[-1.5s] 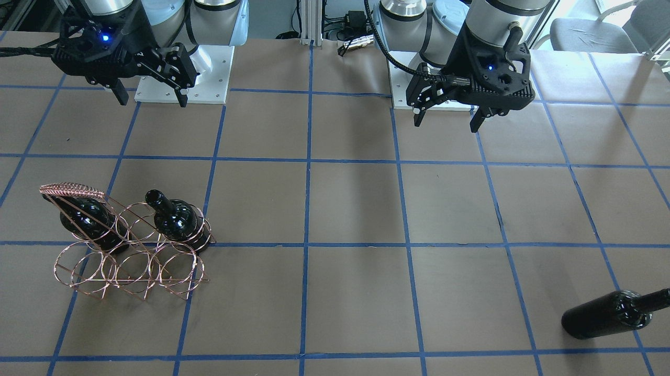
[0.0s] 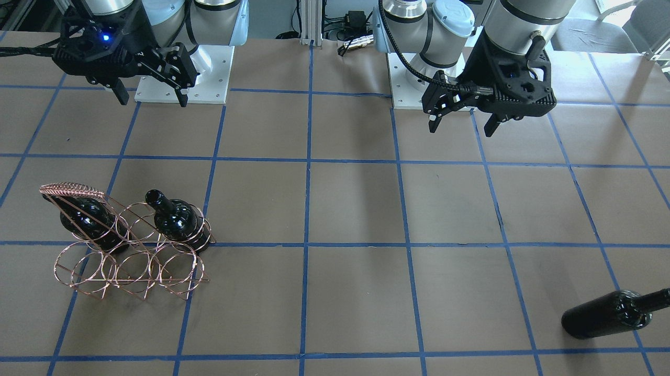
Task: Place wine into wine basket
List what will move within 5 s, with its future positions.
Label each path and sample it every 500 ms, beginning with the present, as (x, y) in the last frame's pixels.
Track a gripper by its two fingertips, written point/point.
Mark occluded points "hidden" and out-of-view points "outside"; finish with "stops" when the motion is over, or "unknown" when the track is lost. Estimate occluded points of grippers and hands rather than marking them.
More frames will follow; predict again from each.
robot's left gripper: (483, 133)/(433, 130) (486, 135)/(436, 132) (494, 140)/(444, 138) (554, 168)/(504, 167) (646, 205)/(594, 205) outside/(634, 247) outside/(647, 277) outside/(648, 295) outside/(643, 298) (667, 294)/(642, 296) (663, 296)/(647, 297)

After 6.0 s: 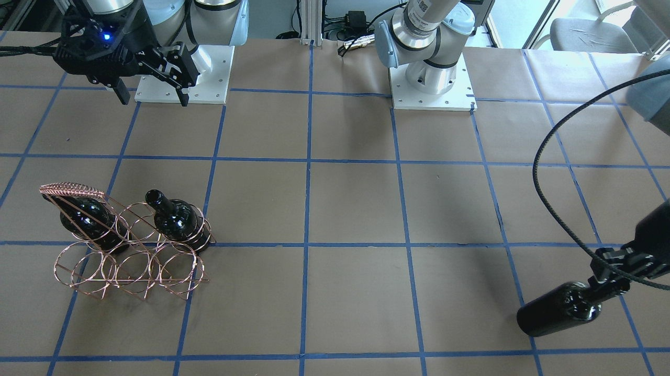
dark wine bottle: (563, 307) (489, 276) (414, 246) (372, 221) (366, 209) stops
robot's left gripper: (590, 280)/(573, 281) (498, 251)/(481, 252) (429, 224)/(412, 224) (386, 188)/(370, 187) (385, 181)/(369, 180) (383, 183)/(367, 182) (394, 171)/(360, 172) (437, 155)/(388, 159) (519, 166)/(471, 174) (588, 181)/(542, 189) (594, 185)/(549, 192)
robot's right gripper: (183, 106)/(128, 104) (182, 106)/(128, 104) (183, 106)/(128, 104) (182, 106)/(128, 104) (183, 106)/(128, 103) (183, 106)/(128, 103) (183, 106)/(128, 103) (202, 101)/(147, 99) (290, 113)/(237, 110) (378, 143)/(329, 135) (401, 165)/(357, 156)

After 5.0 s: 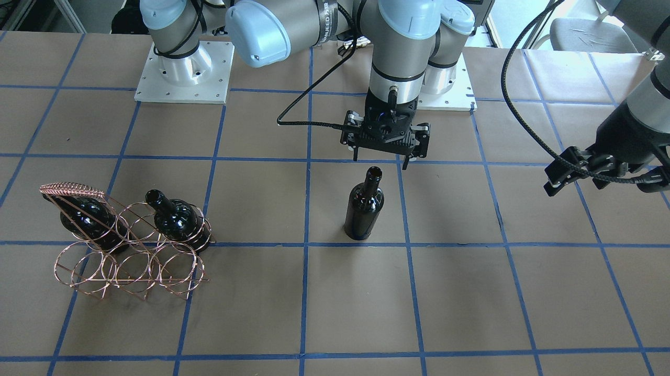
dark wine bottle: (364, 208) (364, 208) (364, 208) (364, 208) (364, 208) (362, 205) (351, 196) (341, 186) (284, 159) (199, 136) (158, 155)
robot's left gripper: (594, 185)/(549, 192) (593, 186)/(548, 193) (591, 186)/(546, 193) (588, 186)/(544, 193) (588, 185)/(544, 192) (588, 185)/(543, 192) (587, 185)/(543, 192) (578, 184)/(535, 191) (563, 183)/(519, 187) (519, 161)/(470, 161) (483, 143)/(433, 138)
robot's right gripper: (401, 166)/(356, 157) (386, 183)/(342, 176) (386, 191)/(344, 184) (390, 191)/(353, 186) (385, 189)/(359, 185) (379, 188)/(363, 186) (381, 186)/(366, 184) (372, 171)/(355, 168) (280, 123)/(261, 120) (150, 82)/(129, 80) (91, 111)/(69, 110)

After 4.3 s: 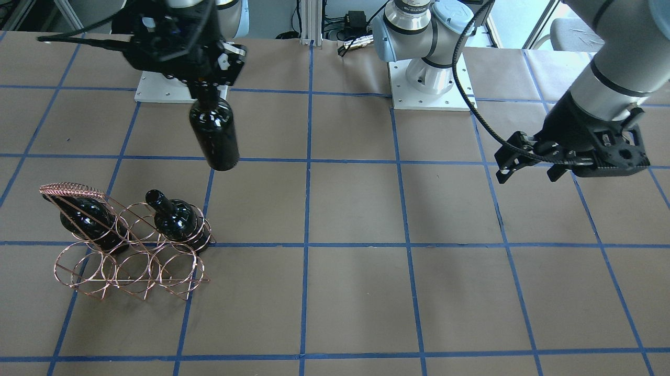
dark wine bottle: (214, 129) (172, 148) (131, 167) (111, 181) (114, 191) (116, 196) (119, 199) (121, 203) (125, 208) (128, 213) (131, 216)
robot's left gripper: (537, 171)/(489, 173) (491, 147)/(441, 144) (482, 140)/(432, 136) (485, 136)/(435, 132) (484, 135)/(434, 131) (485, 136)/(436, 132) stops
robot's right gripper: (191, 91)/(171, 89) (100, 91)/(78, 90) (95, 135)/(72, 135) (99, 154)/(77, 156) (92, 160)/(70, 163) (94, 164)/(73, 166) (95, 168)/(74, 171) (102, 172)/(82, 174) (110, 181)/(91, 183) (115, 190)/(96, 193) (120, 194)/(102, 195)

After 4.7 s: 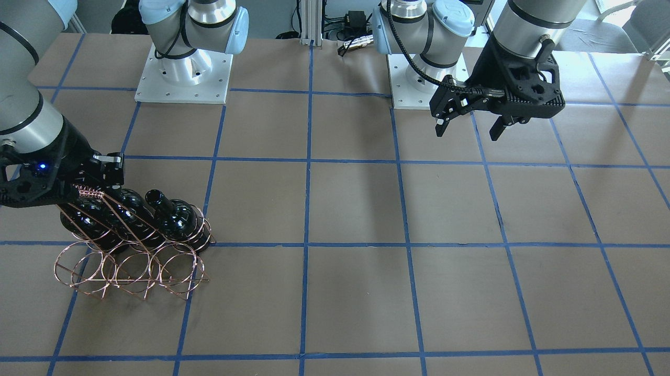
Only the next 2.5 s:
robot's left gripper: (489, 138)/(439, 134) (489, 137)/(439, 134) (490, 136)/(440, 133) (495, 126)/(444, 122) (508, 117)/(455, 117) (513, 109)/(459, 109)
robot's right gripper: (117, 193)/(98, 195) (123, 195)/(104, 196) (127, 181)/(75, 184) (174, 131)/(118, 129) (207, 121)/(152, 120) (195, 124)/(139, 123)

